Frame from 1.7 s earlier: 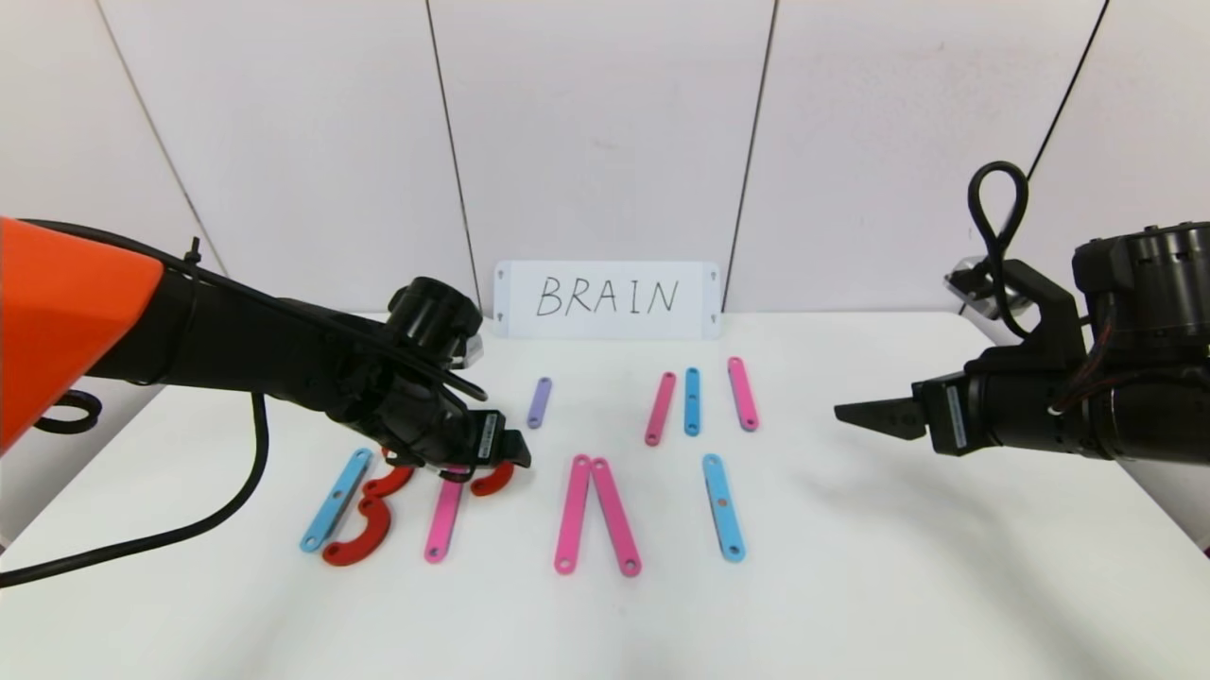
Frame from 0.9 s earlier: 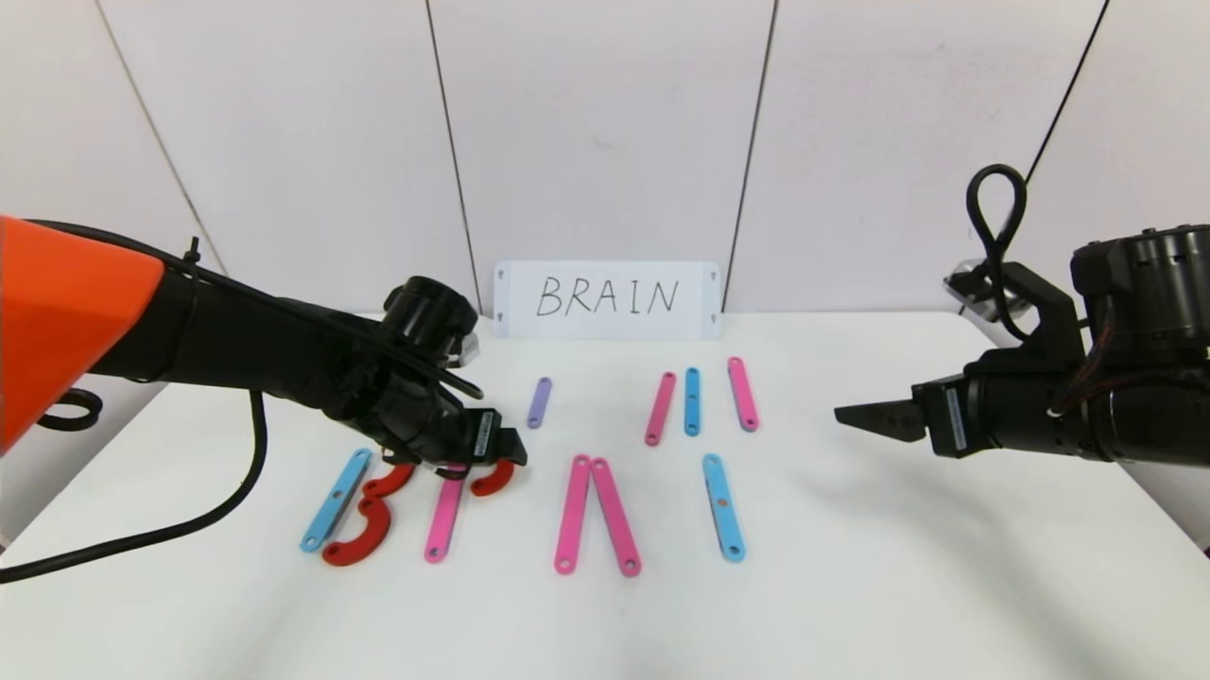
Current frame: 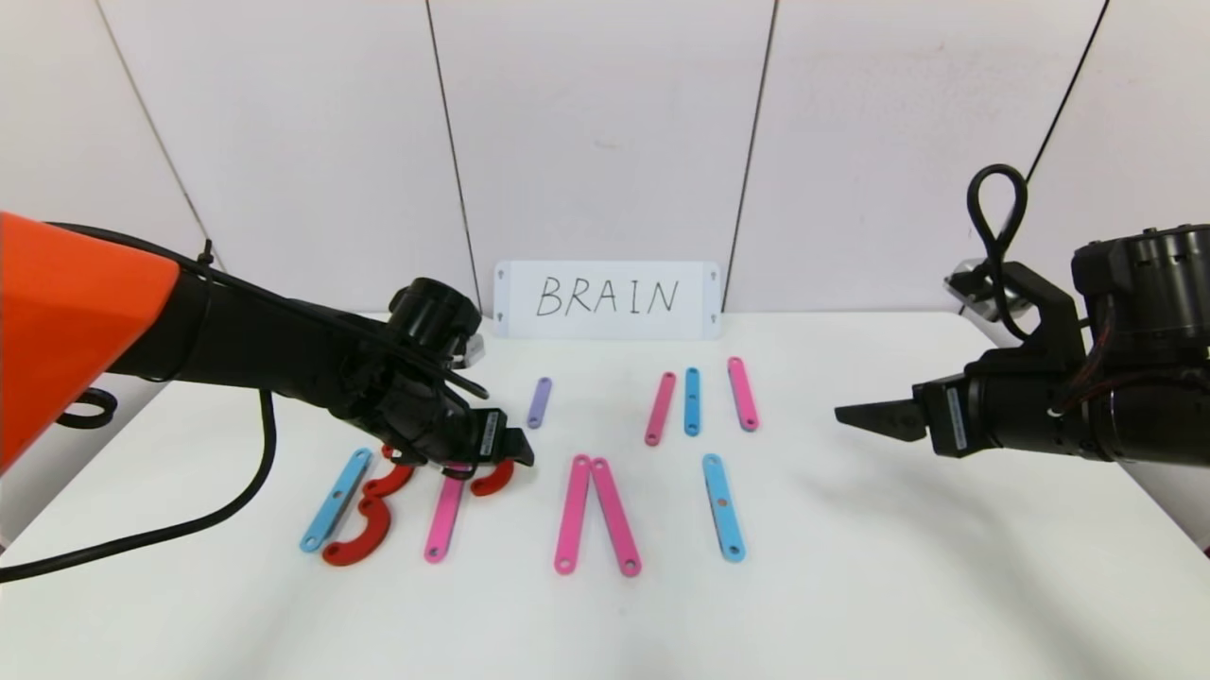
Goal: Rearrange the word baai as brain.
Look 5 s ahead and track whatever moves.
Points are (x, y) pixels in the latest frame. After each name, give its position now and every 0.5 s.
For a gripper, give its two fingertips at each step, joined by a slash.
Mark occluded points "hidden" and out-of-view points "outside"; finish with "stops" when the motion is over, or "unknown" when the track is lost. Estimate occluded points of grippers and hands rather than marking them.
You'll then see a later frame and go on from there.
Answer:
short purple strip: (539, 402) (539, 402) (539, 402) (539, 402) (539, 402) (536, 402) (521, 414) (505, 432) (499, 468) (492, 503) (487, 530)
robot's left gripper: (447, 458)/(524, 459) (455, 442)/(531, 442) (481, 399)/(554, 405) (496, 388)/(565, 398) (515, 393)/(557, 399) (532, 398)/(541, 400) (520, 394)/(531, 395) (495, 429)/(507, 428) (482, 475)/(495, 472) (476, 503)/(489, 499) (474, 518)/(488, 514)
robot's right gripper: (850, 409)/(923, 391) (849, 411)/(922, 393) (849, 410)/(922, 393) (850, 410)/(923, 392) (850, 410)/(923, 392) (850, 409)/(924, 392) (854, 407)/(926, 391) (859, 393)/(923, 381) stops

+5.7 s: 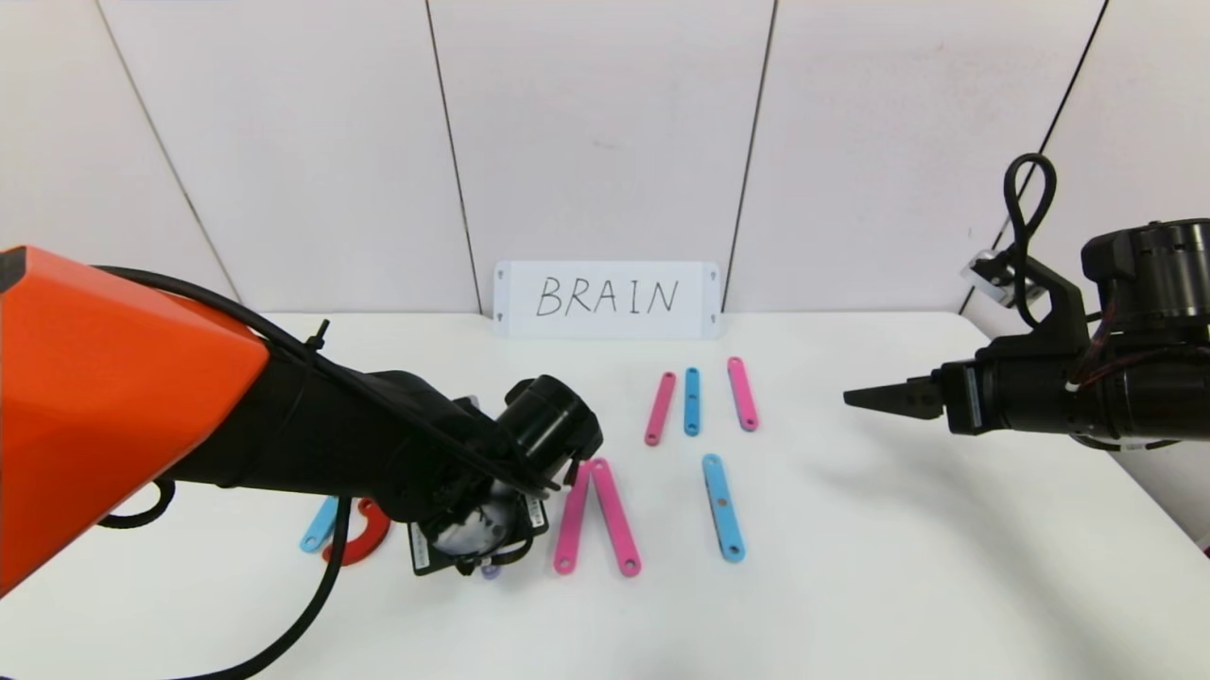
short purple strip: (486, 536) (461, 554) (464, 554) (469, 552) stops
robot's left gripper: (474, 525)/(489, 521) (448, 534)/(514, 512) (440, 539)/(534, 509) (453, 541)/(546, 508) (453, 536)/(545, 503) (461, 535)/(551, 500) (463, 527)/(553, 492) (443, 510)/(536, 480) (418, 501)/(508, 477) (407, 516)/(497, 491) (419, 534)/(510, 511)
robot's right gripper: (859, 393)/(919, 384) (858, 394)/(917, 385) (855, 398)/(915, 388) (854, 399)/(914, 389) (854, 401)/(913, 390) (853, 402)/(912, 392) (853, 403)/(912, 392) (852, 406)/(911, 395) (848, 413)/(908, 400) stops

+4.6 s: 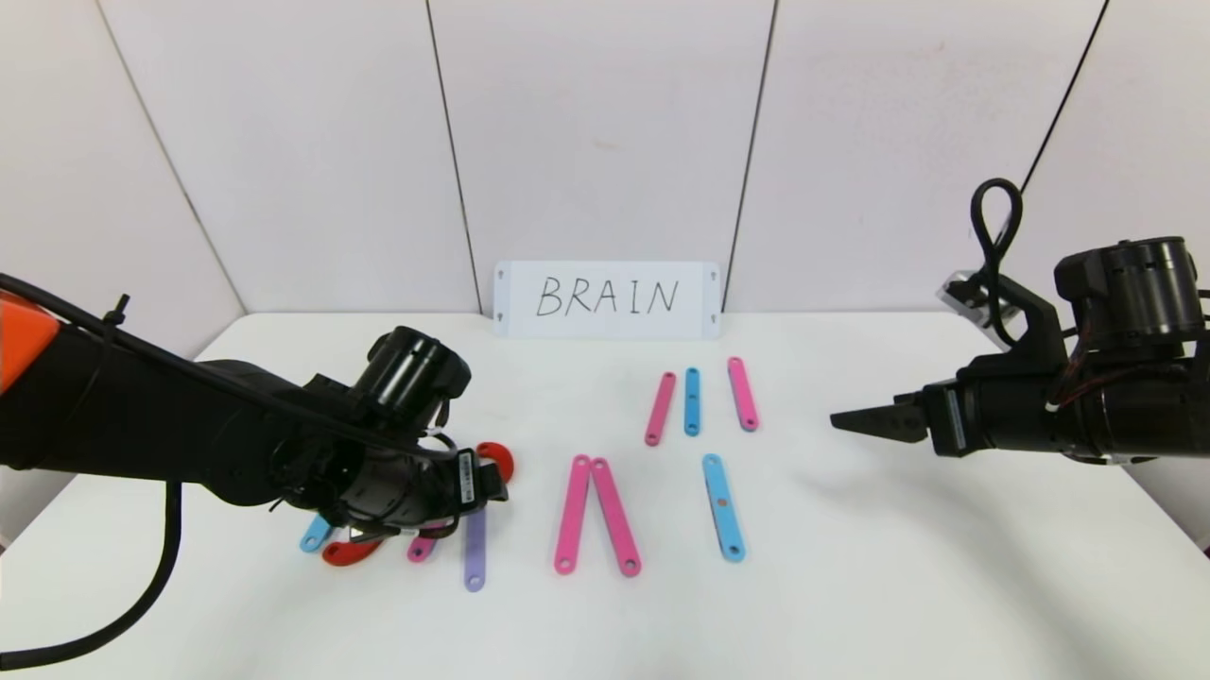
robot's left gripper: (406, 518)/(497, 494) (420, 535)/(512, 512) (422, 538)/(515, 515) (422, 537)/(515, 515) (398, 516)/(493, 497) (375, 504)/(470, 494) (358, 472)/(451, 457) (315, 438)/(393, 426) (288, 434)/(364, 428) stops
robot's right gripper: (845, 415)/(906, 401) (846, 416)/(907, 402) (846, 417)/(907, 402) (845, 418)/(906, 404) (844, 419)/(905, 405) (845, 420)/(906, 405) (812, 404)/(882, 385) (751, 377)/(829, 355) (704, 367)/(784, 354) (655, 377)/(734, 366) (627, 405)/(701, 392)

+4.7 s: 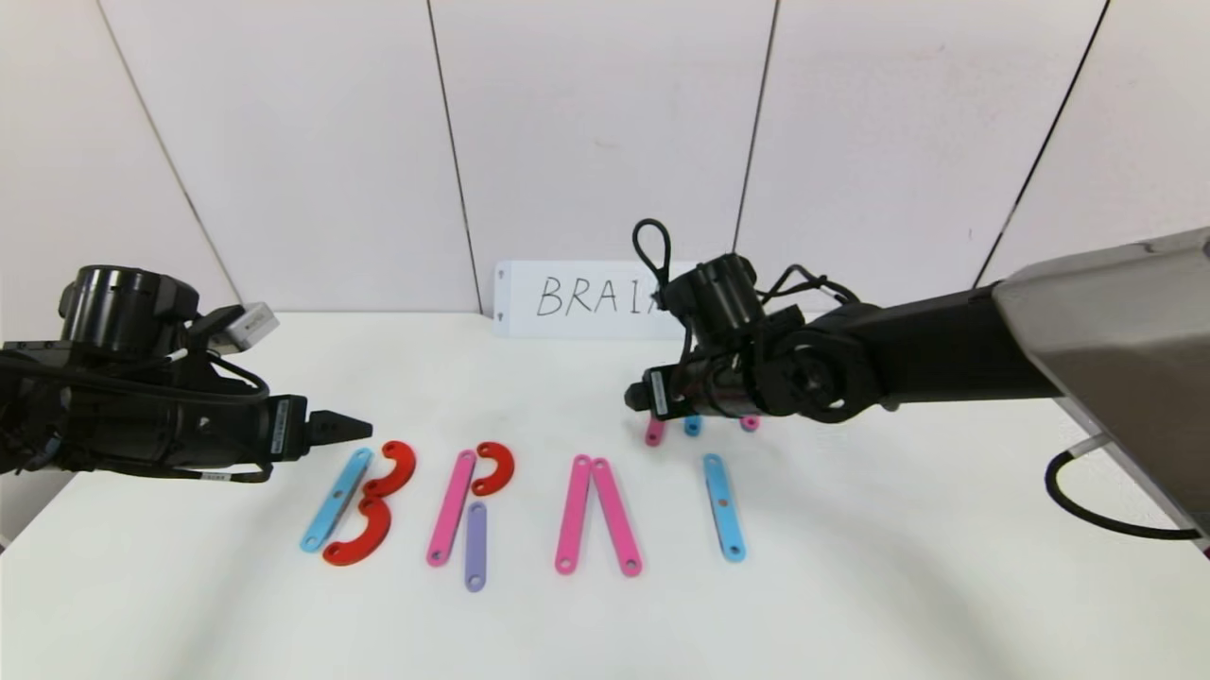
long pink strip: (660, 408) (660, 408) (660, 408) (648, 408) (652, 401) (708, 417) (781, 442) (798, 464) (807, 484) (822, 501) (841, 498)
robot's right gripper: (639, 392)/(715, 380) (622, 411)/(695, 397) (618, 411)/(687, 398) (640, 409)/(666, 404) (651, 406)/(661, 404) (699, 375)/(709, 374) (783, 431)/(795, 431) (805, 475)/(817, 475) (803, 490)/(816, 490) (787, 492)/(836, 495) (767, 489)/(857, 494)

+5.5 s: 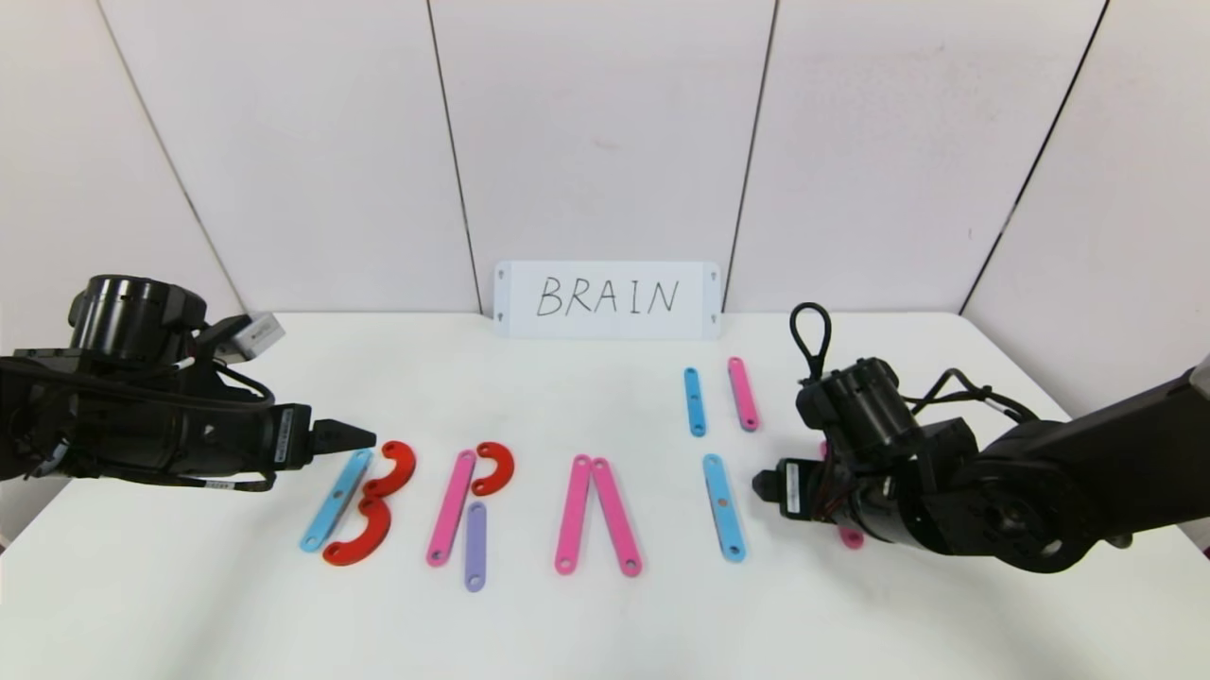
long pink strip: (839, 495) (825, 493) (812, 492) (801, 494) stops
robot's right gripper: (767, 481)/(857, 489) (758, 482)/(845, 490) (745, 477)/(829, 486) (734, 479)/(816, 487) (728, 484)/(810, 489) (728, 470)/(811, 469) (699, 412)/(780, 405) (660, 387)/(733, 380) (649, 396)/(717, 387) (662, 400)/(702, 395) (679, 399)/(688, 398)

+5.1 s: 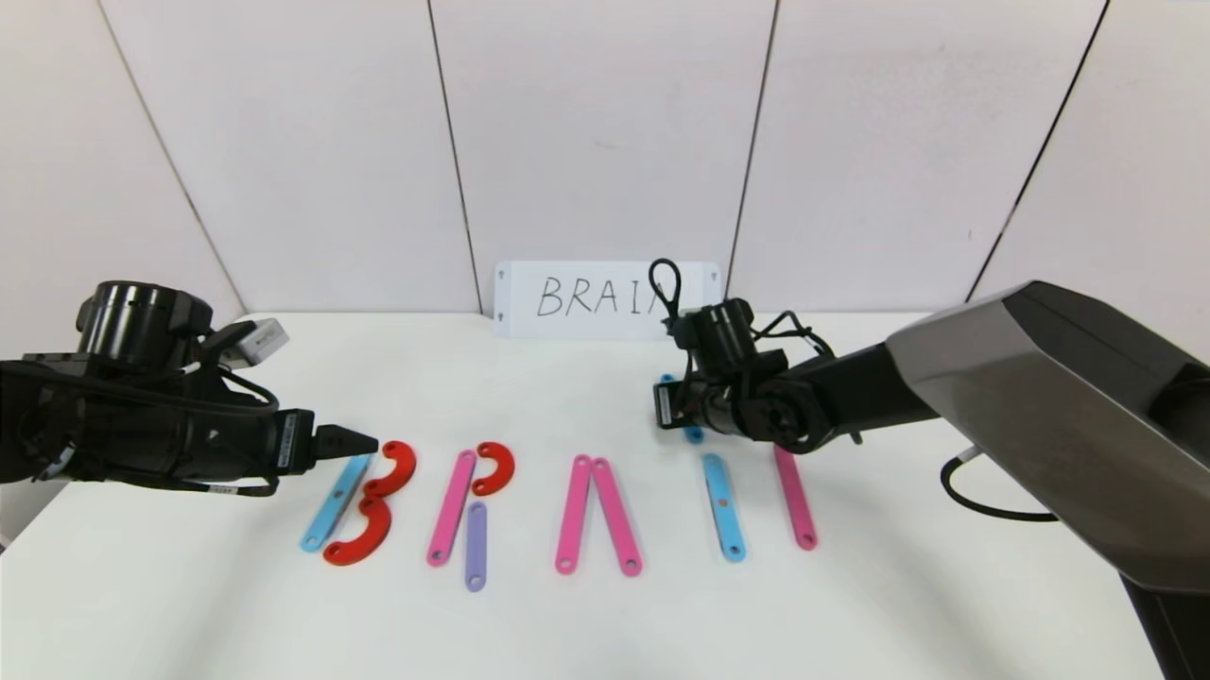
light blue strip: (681, 408) (717, 394) (782, 407) (847, 457) (854, 490) (846, 492) stops
robot's right gripper: (679, 399)/(689, 398) (702, 379)/(712, 378) (779, 395)/(789, 392) (834, 443)/(844, 439) (841, 475)/(850, 471) (832, 479)/(841, 475) (830, 479)/(840, 474) (810, 478)/(857, 459) (799, 470)/(864, 446) (785, 466)/(849, 440) (783, 464)/(848, 439)

